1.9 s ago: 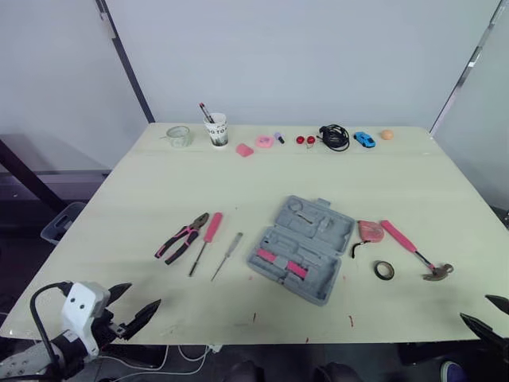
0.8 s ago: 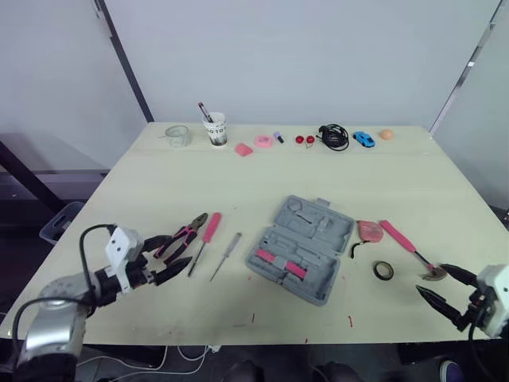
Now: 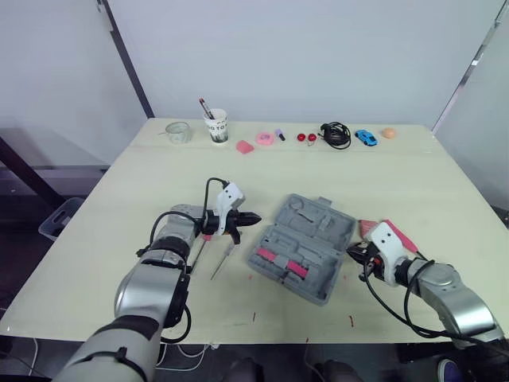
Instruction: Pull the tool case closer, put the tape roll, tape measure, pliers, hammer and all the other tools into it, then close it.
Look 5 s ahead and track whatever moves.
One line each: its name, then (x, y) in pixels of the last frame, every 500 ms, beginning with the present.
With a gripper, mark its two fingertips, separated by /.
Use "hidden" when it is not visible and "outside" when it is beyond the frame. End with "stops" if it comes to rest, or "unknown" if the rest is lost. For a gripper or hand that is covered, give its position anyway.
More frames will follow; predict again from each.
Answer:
gray tool case: (301, 249) (301, 249) (301, 249) (302, 255) (302, 265) (301, 275) (301, 285) (301, 295) (300, 302) (300, 306) (300, 307)
left gripper: (259, 216)/(262, 219) (262, 224)/(264, 225) (265, 226)/(266, 229) (265, 236)/(266, 239) (265, 250)/(266, 253) (264, 261)/(264, 264) (262, 271)/(262, 274) (260, 281)/(260, 284) (259, 288)/(258, 292) (258, 292)/(257, 295) (258, 294)/(257, 297)
right gripper: (346, 251)/(349, 247) (343, 256)/(345, 254) (339, 256)/(342, 253) (340, 258)/(342, 256) (338, 261)/(339, 259) (337, 268)/(339, 266) (338, 277)/(339, 274) (338, 285)/(340, 282) (337, 290)/(339, 288) stops

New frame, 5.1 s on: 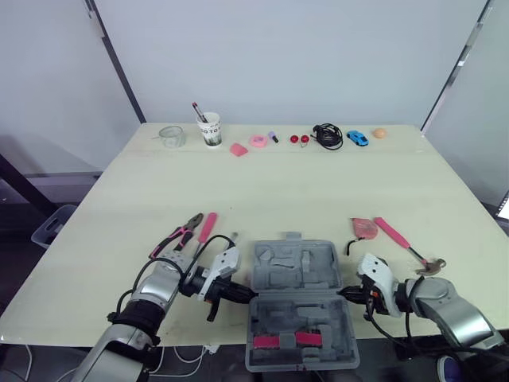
black tape roll: (378, 267) (378, 267) (378, 267) (378, 267) (378, 267) (378, 267) (378, 267) (378, 265) (379, 262) (380, 259) (303, 243)
left gripper: (258, 294)/(257, 297) (258, 294)/(257, 297) (248, 295)/(248, 298) (207, 286)/(208, 289) (152, 294)/(169, 309) (165, 285)/(182, 313) (224, 260)/(229, 300) (250, 251)/(250, 295) (253, 251)/(255, 296) (257, 251)/(260, 296) (219, 247)/(235, 282)
right gripper: (336, 294)/(338, 291) (338, 294)/(339, 291) (351, 295)/(352, 292) (395, 293)/(396, 291) (423, 307)/(441, 294) (417, 308)/(434, 284) (393, 298)/(396, 264) (382, 287)/(380, 256) (379, 275)/(379, 254) (377, 263)/(379, 253) (300, 248)/(303, 238)

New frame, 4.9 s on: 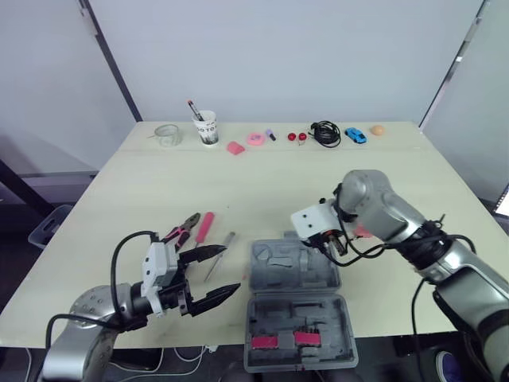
black tape roll: (316, 242) (254, 248) (254, 255) (254, 256) (255, 255) (255, 255) (255, 255) (255, 255) (256, 255) (258, 255) (261, 254)
left gripper: (227, 247)/(241, 283) (186, 247)/(210, 275) (184, 244)/(210, 269) (180, 248)/(207, 270) (184, 250)/(210, 273) (188, 251)/(213, 276) (191, 251)/(215, 276) (193, 251)/(216, 276) (192, 248)/(215, 272) (167, 253)/(193, 273) (138, 280)/(167, 297)
right gripper: (312, 247)/(315, 237) (251, 254)/(255, 244) (251, 261)/(255, 250) (251, 262)/(255, 251) (250, 259)/(255, 248) (250, 257)/(255, 246) (250, 257)/(255, 246) (250, 258)/(256, 246) (261, 240)/(266, 228) (318, 241)/(330, 229) (396, 287)/(422, 273)

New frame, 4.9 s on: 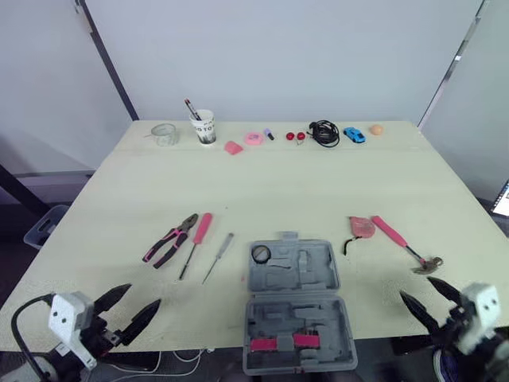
pink tape measure: (361, 228) (361, 228) (361, 228) (360, 228) (360, 228) (359, 229) (360, 237) (364, 279) (367, 297) stops
left gripper: (132, 283)/(161, 299) (162, 268)/(187, 290) (193, 252)/(213, 280) (219, 239)/(234, 273) (226, 234)/(240, 270) (233, 230)/(246, 268) (241, 230)/(251, 271) (252, 245)/(253, 293) (257, 253)/(253, 305) (256, 255)/(250, 308) (255, 255)/(249, 308)
right gripper: (399, 291)/(426, 276) (381, 272)/(406, 262) (362, 252)/(385, 248) (348, 237)/(368, 238) (350, 241)/(365, 240) (352, 244)/(361, 242) (355, 256)/(359, 253) (363, 302)/(366, 299) (363, 327)/(373, 316) (365, 322)/(380, 297) (369, 316)/(378, 283)

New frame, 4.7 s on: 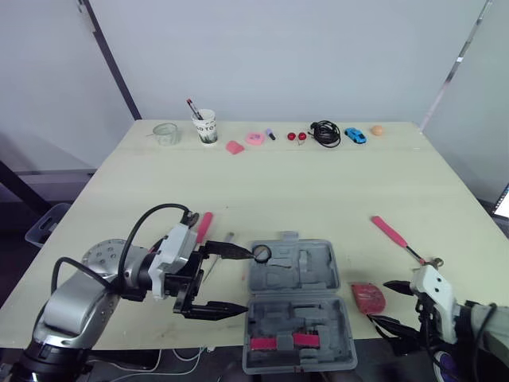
pink tape measure: (368, 298) (369, 298) (370, 298) (367, 288) (363, 273) (350, 250) (332, 244) (317, 254) stops
left gripper: (255, 255)/(249, 309) (254, 255)/(249, 308) (253, 255)/(249, 307) (252, 254)/(250, 304) (251, 251)/(251, 300) (250, 244)/(251, 293) (235, 240)/(246, 279) (227, 238)/(241, 277) stops
right gripper: (368, 316)/(383, 284) (369, 315)/(375, 281) (370, 315)/(368, 279) (366, 305)/(363, 270) (361, 288)/(359, 258) (348, 265)/(347, 237) (328, 258)/(328, 232) (312, 267)/(313, 242) (312, 266)/(313, 241) (312, 266)/(313, 241) (313, 260)/(312, 237)

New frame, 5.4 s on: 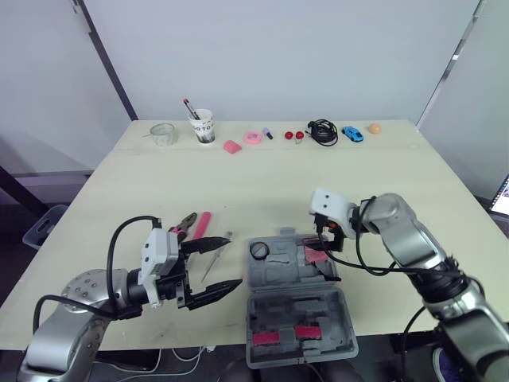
left gripper: (231, 240)/(243, 280) (230, 239)/(241, 279) (228, 238)/(239, 278) (227, 235)/(239, 273) (205, 237)/(225, 266) (151, 257)/(180, 274) (120, 264)/(150, 276) (142, 235)/(169, 247) (167, 231)/(188, 241) (174, 230)/(190, 237) (176, 229)/(191, 236)
right gripper: (304, 244)/(305, 238) (301, 232)/(306, 224) (304, 244)/(309, 235) (306, 250)/(311, 241) (324, 250)/(329, 243) (379, 271)/(394, 263) (408, 295)/(435, 280) (354, 270)/(372, 240) (317, 261)/(327, 222) (309, 265)/(318, 225) (307, 265)/(317, 225)

